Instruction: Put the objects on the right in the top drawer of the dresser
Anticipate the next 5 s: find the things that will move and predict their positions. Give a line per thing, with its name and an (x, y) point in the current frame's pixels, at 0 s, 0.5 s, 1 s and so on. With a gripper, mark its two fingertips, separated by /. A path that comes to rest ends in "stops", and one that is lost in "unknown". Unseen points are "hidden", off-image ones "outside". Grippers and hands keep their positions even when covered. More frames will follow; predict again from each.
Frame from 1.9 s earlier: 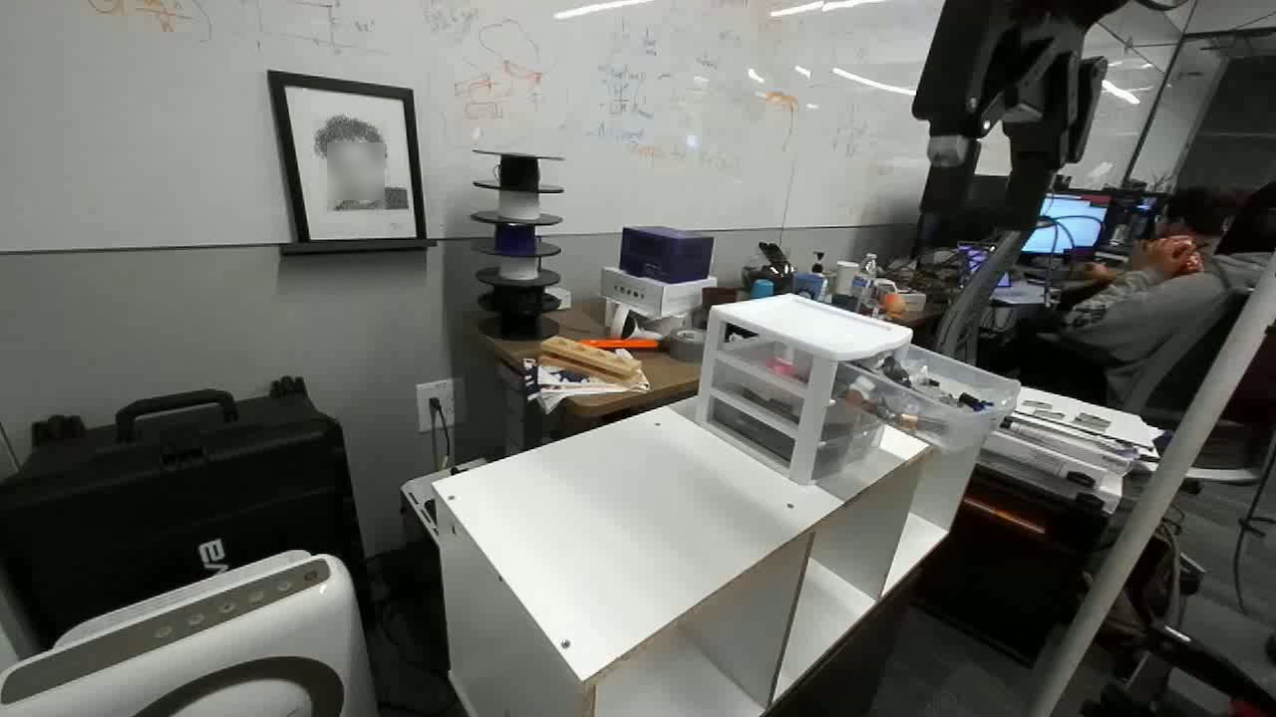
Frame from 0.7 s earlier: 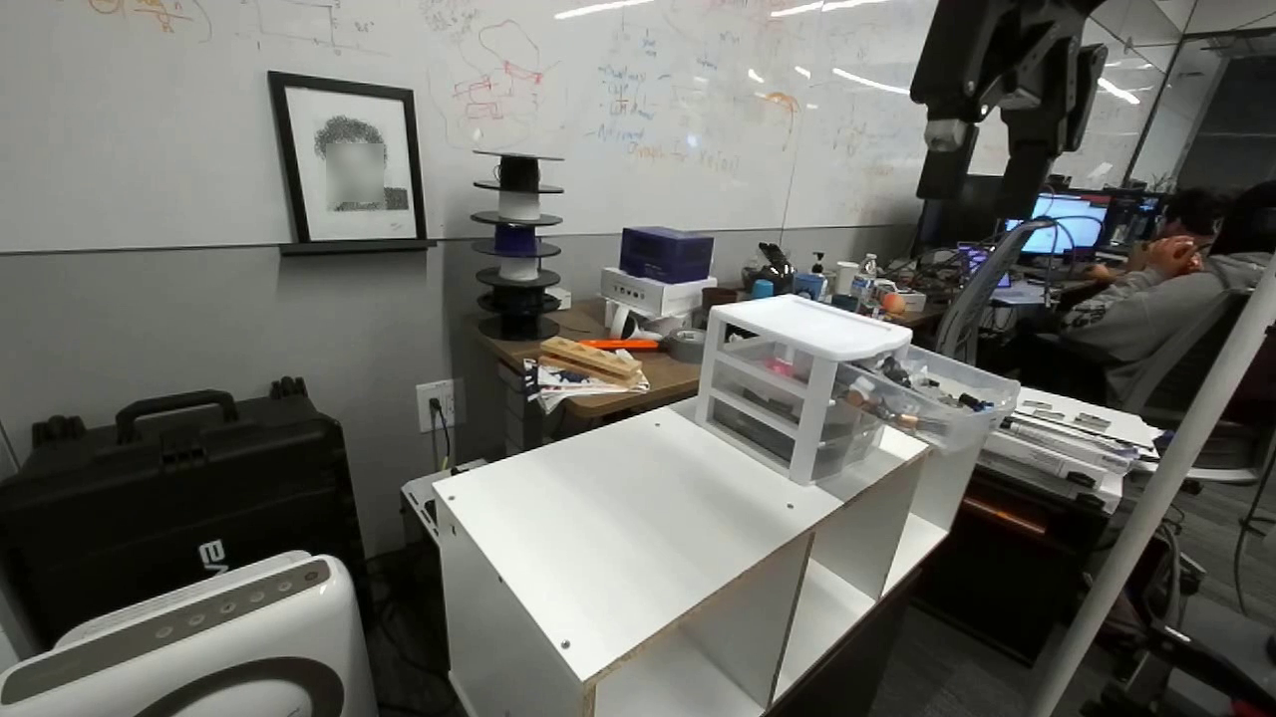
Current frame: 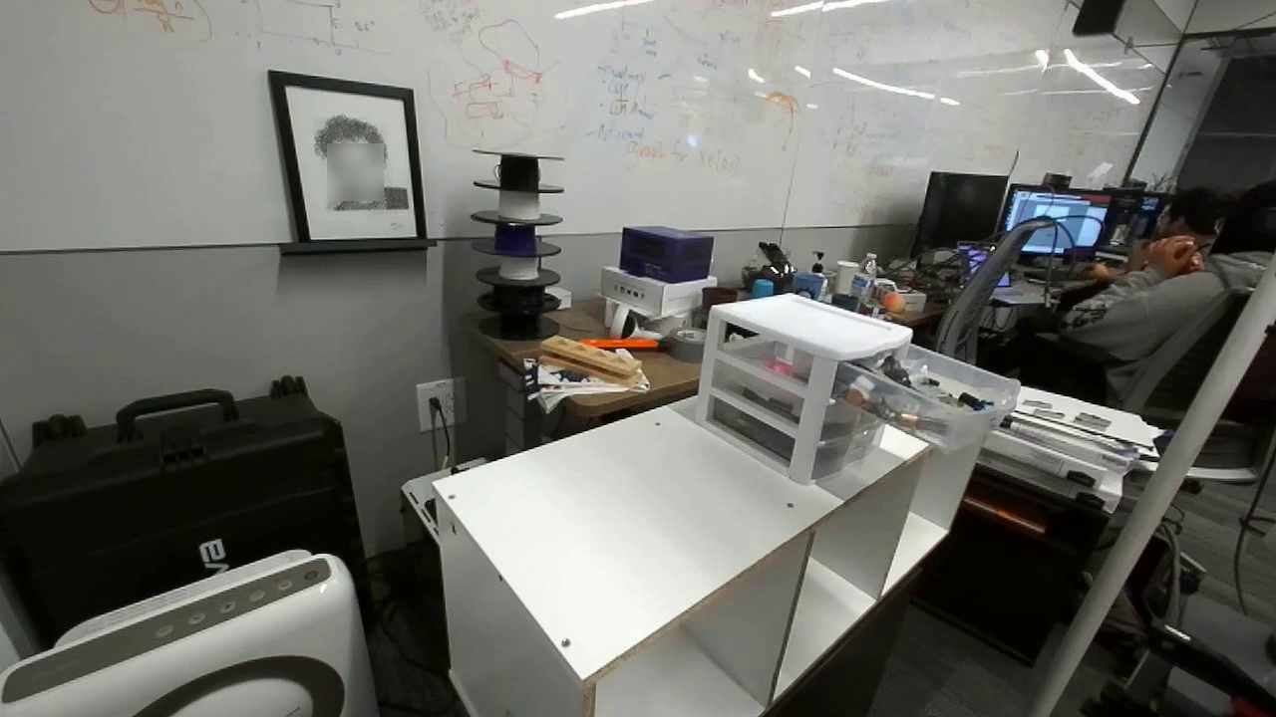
gripper: (1091, 30)/outside outside (1100, 28)/outside (1091, 33)/(1059, 3) (1091, 33)/(1059, 3) (1087, 40)/(1054, 12) (1074, 117)/(1032, 103) (1029, 221)/(988, 211) (941, 280)/(903, 273) (934, 319)/(895, 316) (947, 351)/(907, 350)

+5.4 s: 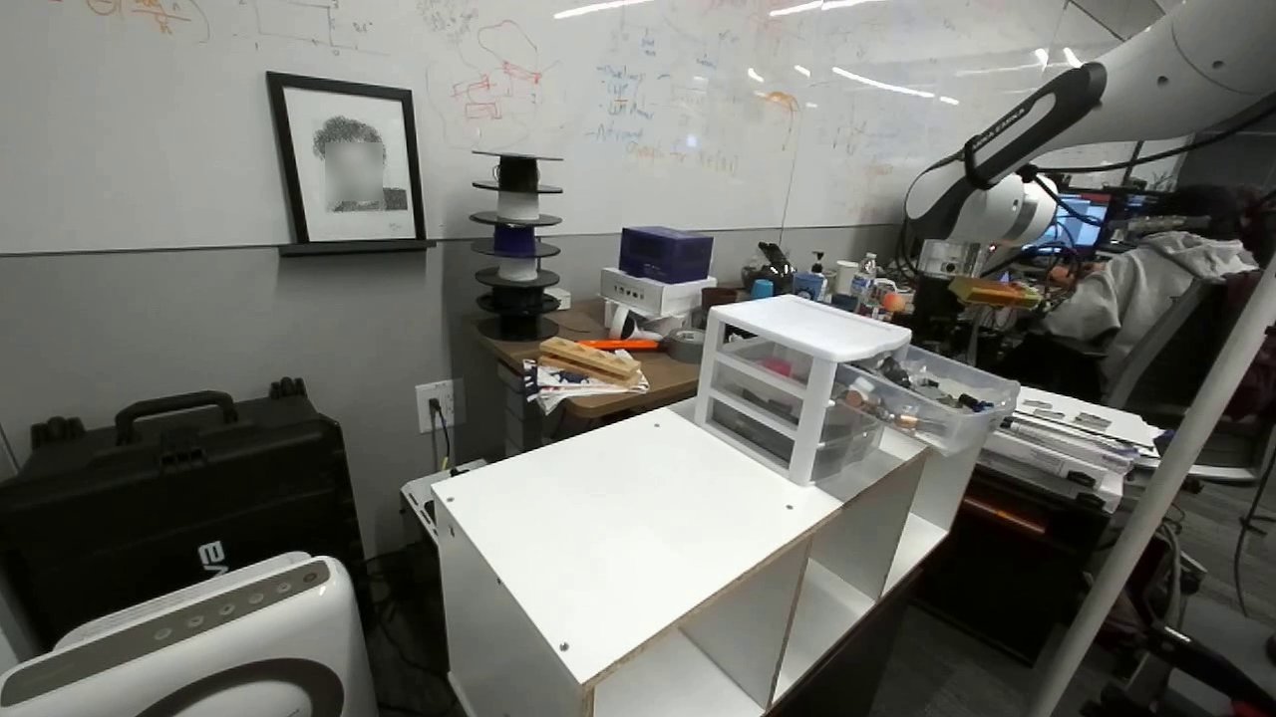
flat clear plastic package: (925, 374) (925, 374) (925, 374) (925, 373) (925, 362) (935, 316) (957, 277) (983, 298) (985, 345) (974, 360) (956, 357)
gripper: (940, 377)/(900, 377) (934, 390)/(901, 391) (916, 390)/(906, 391) (913, 387)/(906, 387) (916, 380)/(909, 381) (941, 319)/(934, 320) (967, 263)/(960, 264) (991, 279)/(987, 280) (988, 336)/(985, 338) (976, 350)/(971, 352) (959, 345)/(954, 347)

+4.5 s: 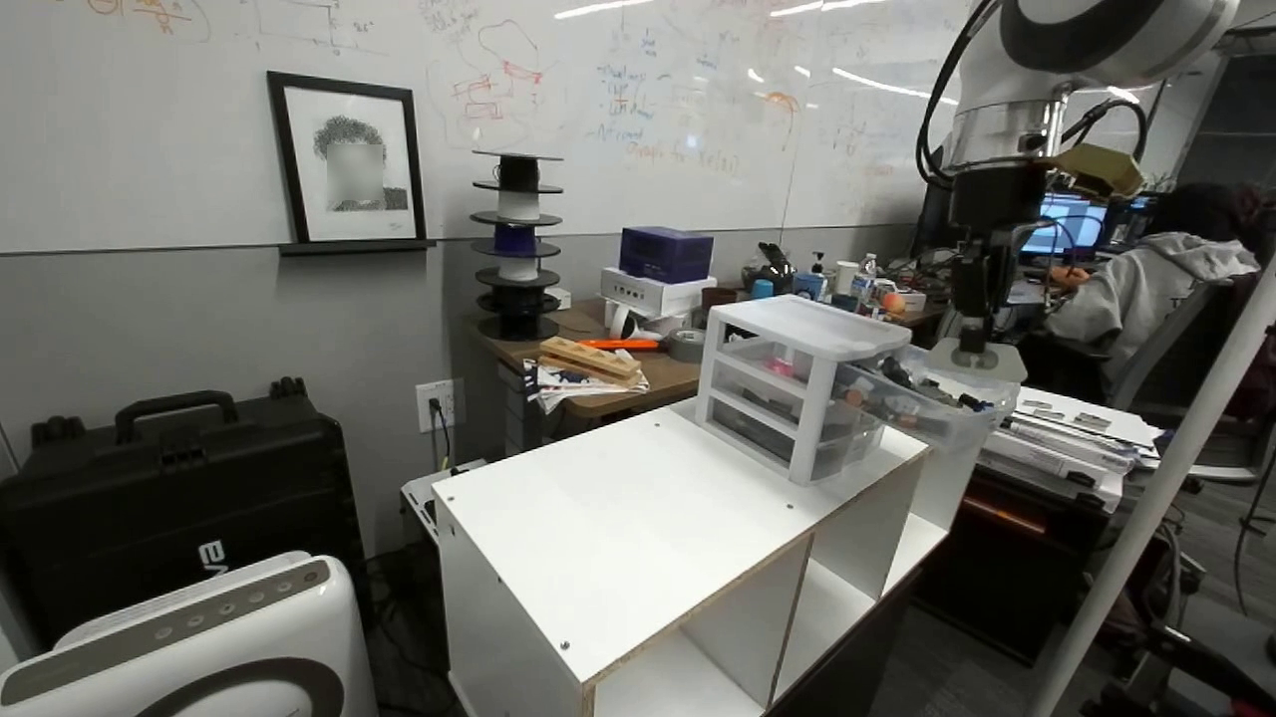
flat clear plastic package: (975, 361) (957, 357) (945, 359) (943, 380) stops
gripper: (977, 350)/(973, 352) (959, 345)/(954, 347) (952, 341)/(945, 343) (956, 332)/(928, 337) (964, 324)/(920, 331) (1037, 261)/(983, 258) (997, 249)/(945, 243) (928, 296)/(880, 292) (881, 332)/(837, 329) (845, 357)/(801, 351) (844, 386)/(801, 380)

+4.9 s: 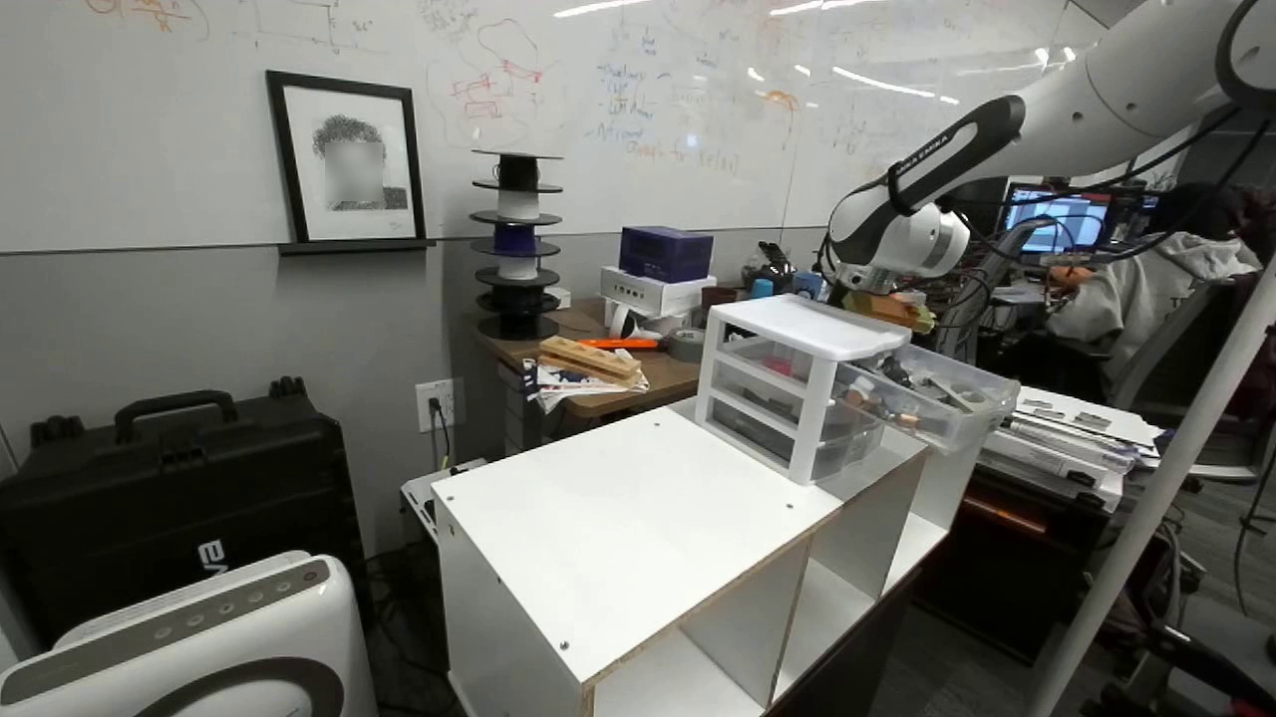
small plastic bag of parts: hidden hidden hidden hidden (893, 299) (926, 322) (963, 349) (987, 371) (955, 375) (925, 378) (923, 377)
gripper: (843, 378)/(799, 372) (834, 392)/(808, 388) (829, 387)/(822, 386) (875, 356)/(867, 355) (897, 305)/(890, 306) (920, 311)/(913, 311) (959, 355)/(952, 357) (981, 376)/(975, 379) (946, 371)/(938, 373) (929, 375)/(905, 377) (983, 313)/(926, 313)

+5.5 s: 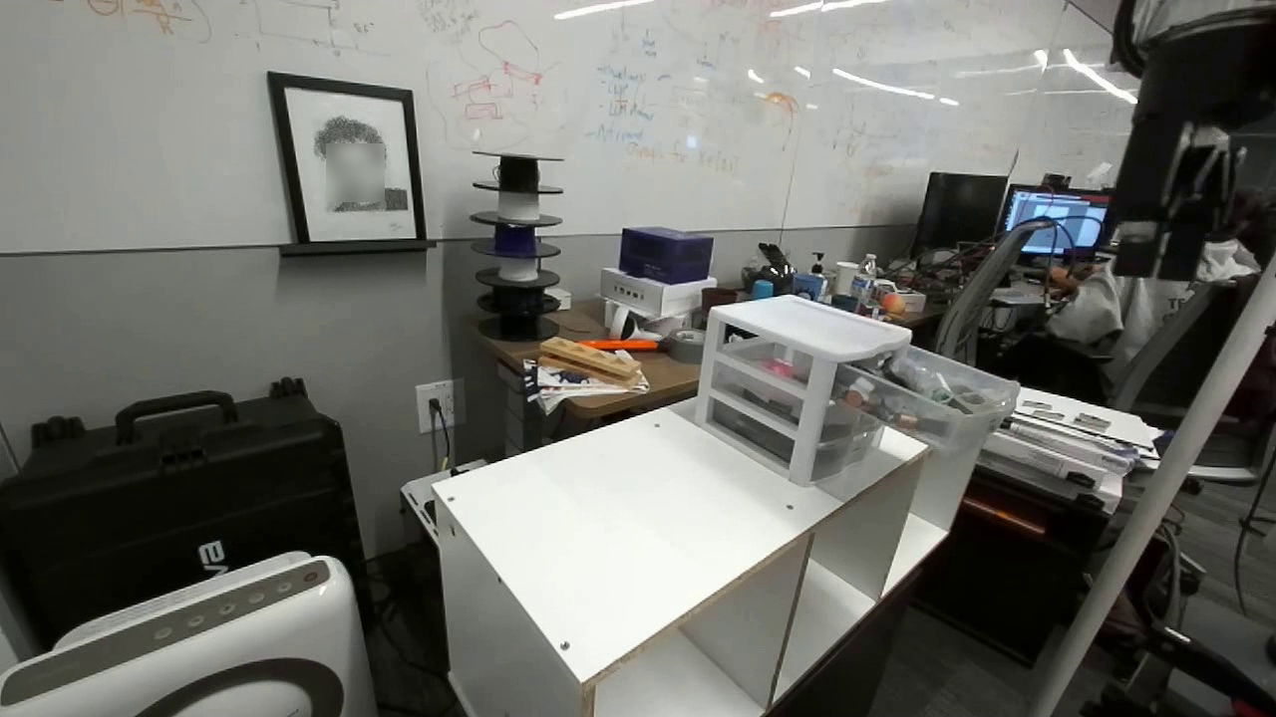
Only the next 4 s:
flat clear plastic package: (943, 390) (943, 390) (943, 390) (943, 390) (911, 377) (879, 364) hidden hidden hidden
small plastic bag of parts: (921, 376) (921, 376) (921, 376) (921, 376) (892, 365) (863, 354) hidden hidden hidden
clear plastic drawer: (923, 394) (923, 394) (923, 394) (923, 394) (890, 381) (841, 363) (811, 353) stops
gripper: (1174, 280)/(1134, 279) (1202, 360)/(1182, 377) (1136, 413)/(1120, 439) (1063, 444)/(1052, 461) (1000, 446)/(1000, 446) (933, 396)/(932, 396) (905, 376)/(904, 376) (929, 368)/(921, 372) (1058, 281)/(1031, 288)

